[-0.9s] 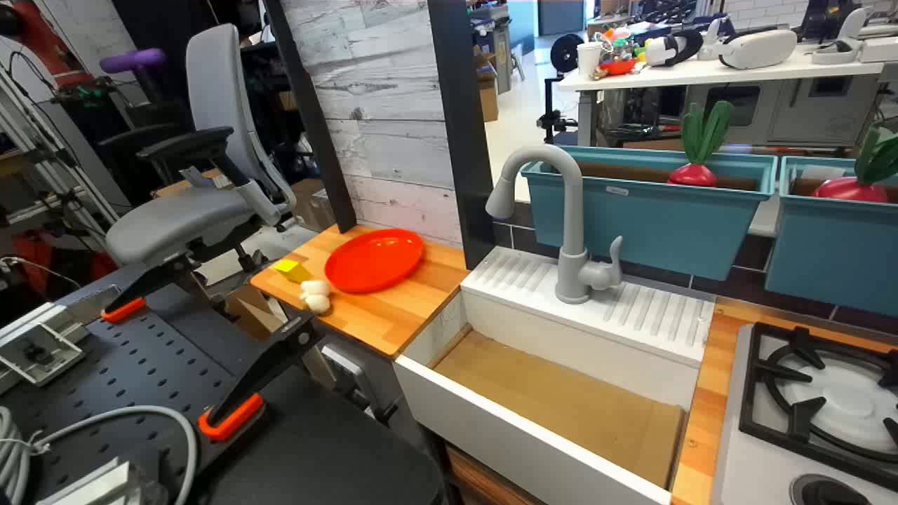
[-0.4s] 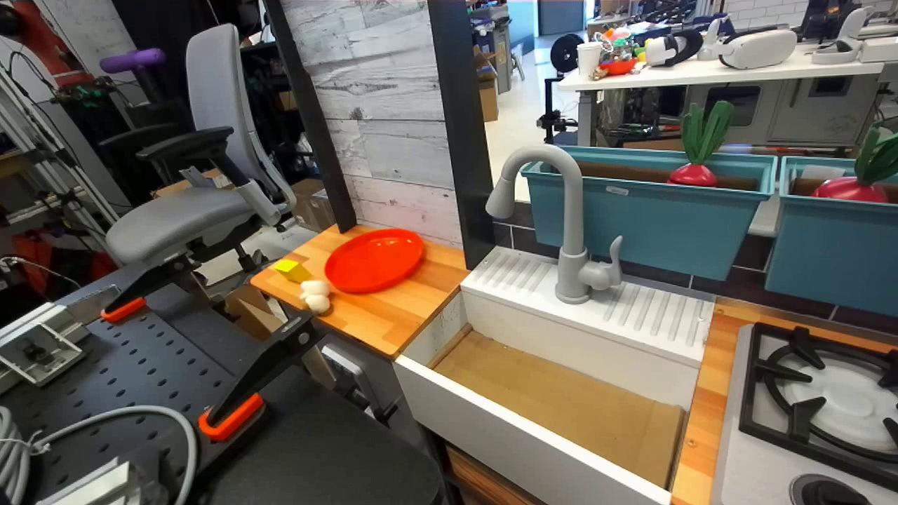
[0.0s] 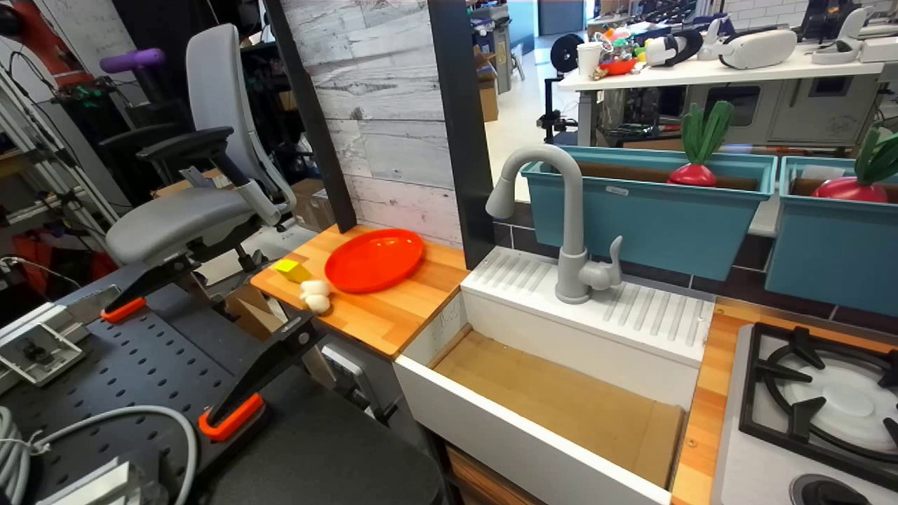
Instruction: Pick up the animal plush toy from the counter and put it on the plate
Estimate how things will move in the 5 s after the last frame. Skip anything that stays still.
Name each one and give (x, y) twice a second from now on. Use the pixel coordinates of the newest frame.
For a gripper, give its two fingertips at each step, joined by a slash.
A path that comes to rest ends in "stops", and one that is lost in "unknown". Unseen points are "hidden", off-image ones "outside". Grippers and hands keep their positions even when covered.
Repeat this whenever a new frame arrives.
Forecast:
white plush animal toy: (316, 295) (316, 295) (316, 295) (316, 295) (316, 295) (316, 295) (316, 295) (314, 294) (309, 292) (320, 266) (333, 237)
gripper: outside outside (176, 41)/(144, 57) (233, 130)/(199, 133) (283, 203)/(250, 195) (300, 261)/(270, 245) (319, 289)/(290, 270) (332, 307)/(306, 289) (328, 303)/(316, 296) (310, 281)/(306, 279) (323, 220)/(320, 219)

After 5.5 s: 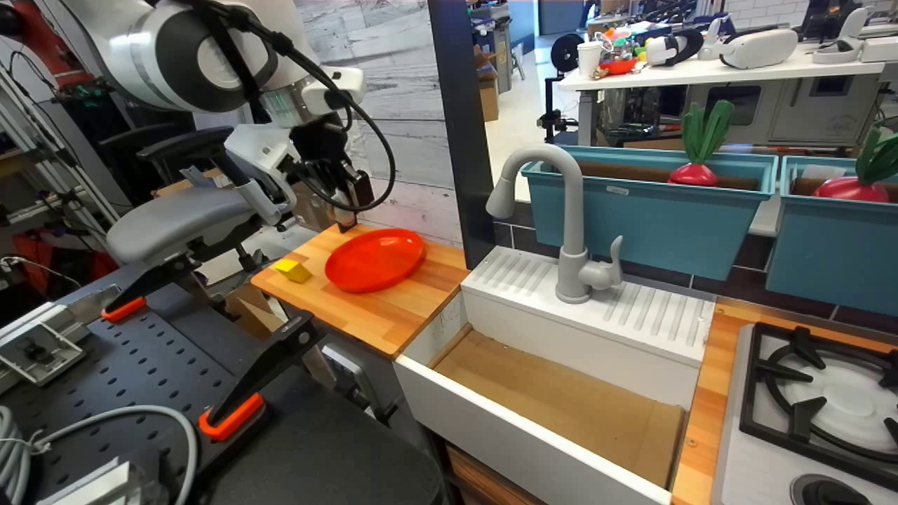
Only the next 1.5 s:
white plush animal toy: (345, 209) (368, 225) (372, 234) (380, 247)
gripper: (360, 215)/(357, 213) (384, 235)/(381, 233) (386, 244)/(383, 242) (390, 252)/(374, 242)

